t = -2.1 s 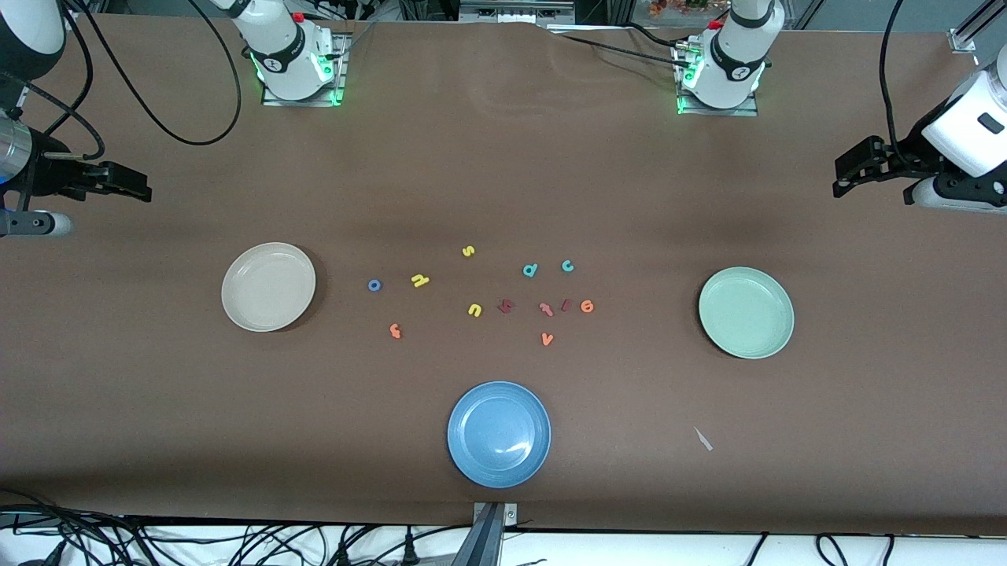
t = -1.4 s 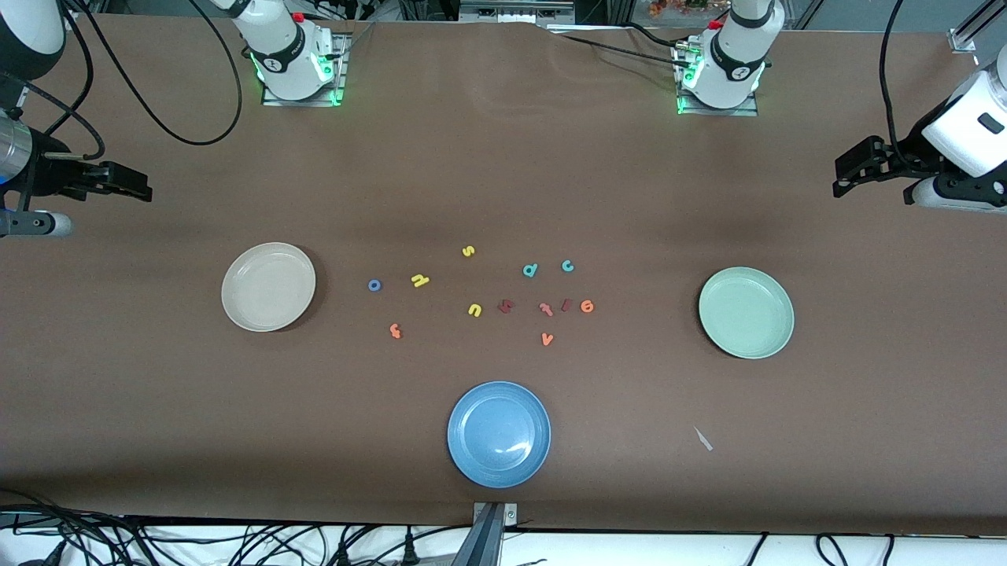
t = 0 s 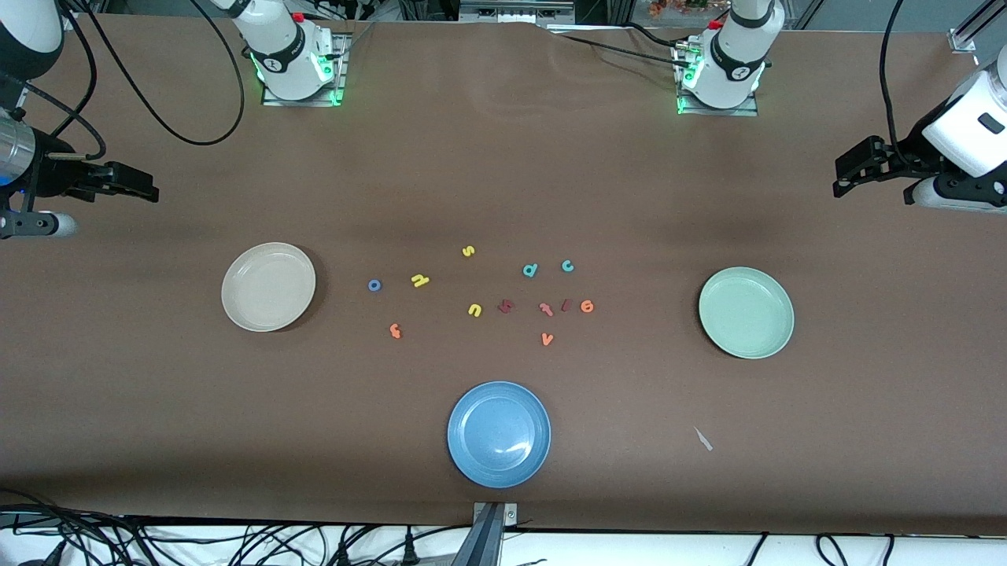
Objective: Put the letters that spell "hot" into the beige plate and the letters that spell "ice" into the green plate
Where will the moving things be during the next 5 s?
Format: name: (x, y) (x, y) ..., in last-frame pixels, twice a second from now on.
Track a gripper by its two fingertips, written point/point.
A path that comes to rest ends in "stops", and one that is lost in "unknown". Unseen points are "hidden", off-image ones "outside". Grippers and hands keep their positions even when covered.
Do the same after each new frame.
robot's left gripper: (836, 193)/(900, 199) (836, 193)/(900, 199) (836, 193)/(900, 199) (836, 193)/(900, 199) (836, 193)/(900, 199) (836, 193)/(900, 199) (836, 193)/(900, 199) (836, 193)/(900, 199) (836, 193)/(900, 199) (836, 193)/(900, 199) (816, 187)/(880, 196)

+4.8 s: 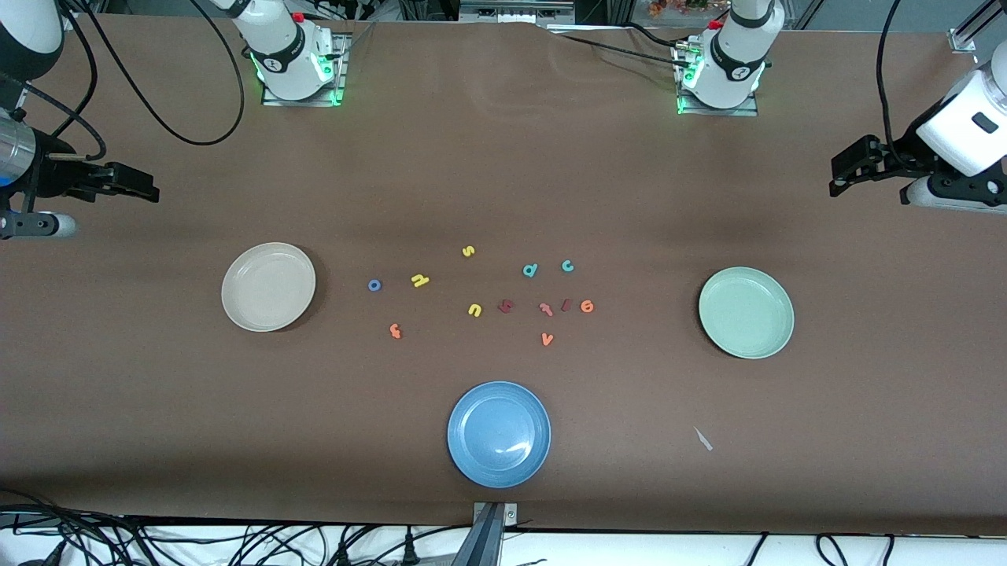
robot's left gripper: (832, 192)/(896, 199) (758, 196)/(817, 211) (673, 234)/(724, 255) (609, 264)/(654, 285) (588, 283)/(623, 304) (586, 284)/(613, 314) (575, 285)/(596, 314) (577, 292)/(592, 314) (577, 295)/(591, 316) (581, 302)/(588, 312) (588, 302)/(594, 311)
robot's right gripper: (98, 197)/(156, 197) (99, 197)/(156, 197) (99, 197)/(156, 197) (102, 199)/(159, 199) (129, 214)/(184, 215) (212, 240)/(261, 243) (287, 250)/(331, 258) (365, 272)/(404, 282) (356, 277)/(393, 287) stops

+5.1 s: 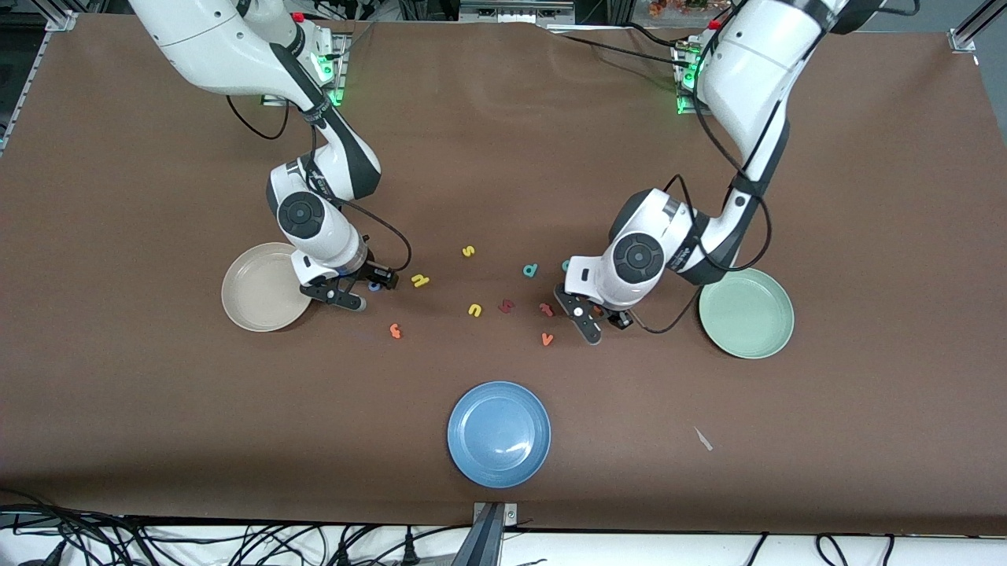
robot's left gripper: (595, 301)/(601, 310) (673, 297)/(682, 306) (724, 301)/(732, 311) (727, 303)/(737, 315) (708, 288)/(736, 322) (648, 279)/(682, 310) (586, 285)/(615, 301) (557, 287)/(578, 296) (553, 291)/(572, 300) (562, 298)/(569, 302) (569, 304)/(572, 305)
robot's right gripper: (361, 277)/(389, 286) (363, 279)/(385, 286) (365, 281)/(383, 287) (366, 284)/(380, 288) (368, 286)/(379, 289) (368, 288)/(379, 291) (317, 287)/(330, 290) (252, 276)/(265, 277) (267, 274)/(300, 281) (339, 270)/(371, 294) (380, 277)/(400, 311)

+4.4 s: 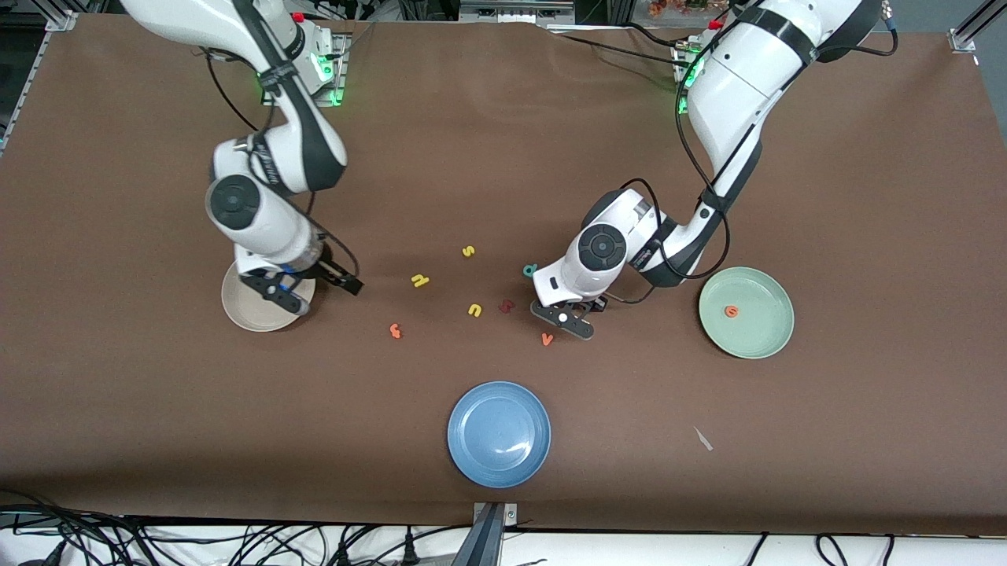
yellow letter h: (420, 280) (420, 280) (420, 280) (420, 280) (420, 280) (420, 280) (420, 280) (420, 280) hidden (297, 269) hidden
robot's left gripper: (559, 296)/(572, 303) (566, 302)/(569, 304) (613, 306)/(615, 308) (710, 317)/(713, 319) (742, 302)/(744, 304) (744, 291)/(751, 296) (706, 275)/(737, 301) (633, 255)/(674, 273) (546, 237)/(586, 247) (540, 242)/(576, 253) (549, 253)/(577, 263)
robot's right gripper: (320, 268)/(354, 290) (374, 278)/(396, 311) (404, 268)/(420, 303) (404, 263)/(420, 296) (410, 258)/(425, 291) (412, 258)/(426, 288) (416, 265)/(426, 285) (420, 273)/(424, 282) (402, 271)/(408, 279) (323, 263)/(334, 268) (260, 261)/(272, 263)

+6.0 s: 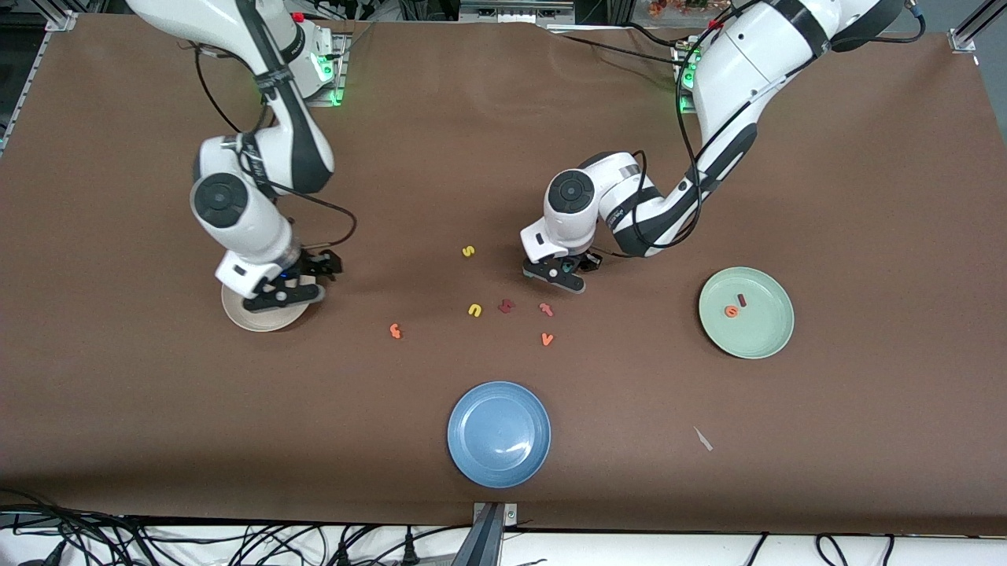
orange letter t: (395, 330) (395, 330) hidden hidden hidden hidden (354, 330) hidden hidden hidden hidden
robot's left gripper: (562, 262)/(572, 266) (583, 273)/(593, 277) (646, 289)/(656, 297) (723, 302)/(731, 312) (713, 289)/(721, 301) (712, 282)/(739, 316) (733, 268)/(770, 305) (756, 242)/(805, 276) (769, 246)/(825, 276) (847, 217)/(909, 235) (840, 194)/(903, 202)
robot's right gripper: (286, 286)/(331, 278) (341, 315)/(383, 304) (366, 329)/(407, 317) (373, 331)/(409, 319) (380, 333)/(403, 326) (387, 333)/(395, 330) (375, 332)/(383, 330) (310, 309)/(318, 308) (270, 287)/(281, 289) (264, 289)/(304, 299) (272, 284)/(315, 298)

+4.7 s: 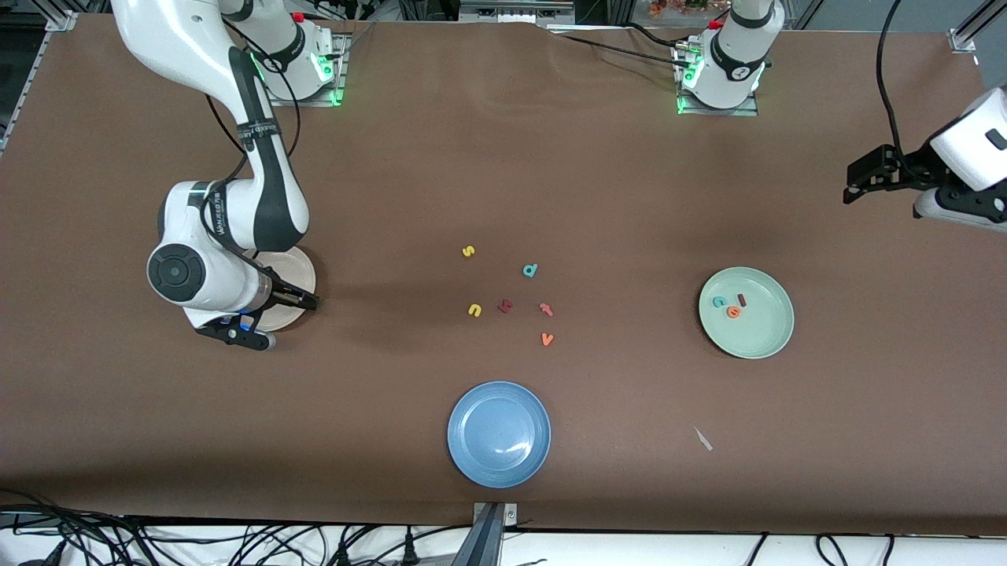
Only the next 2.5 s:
robot's right gripper: (266, 288)/(308, 301) (278, 282)/(318, 298) (200, 263)/(246, 272) (130, 203)/(186, 205) (120, 158)/(178, 161) (120, 163)/(178, 166)

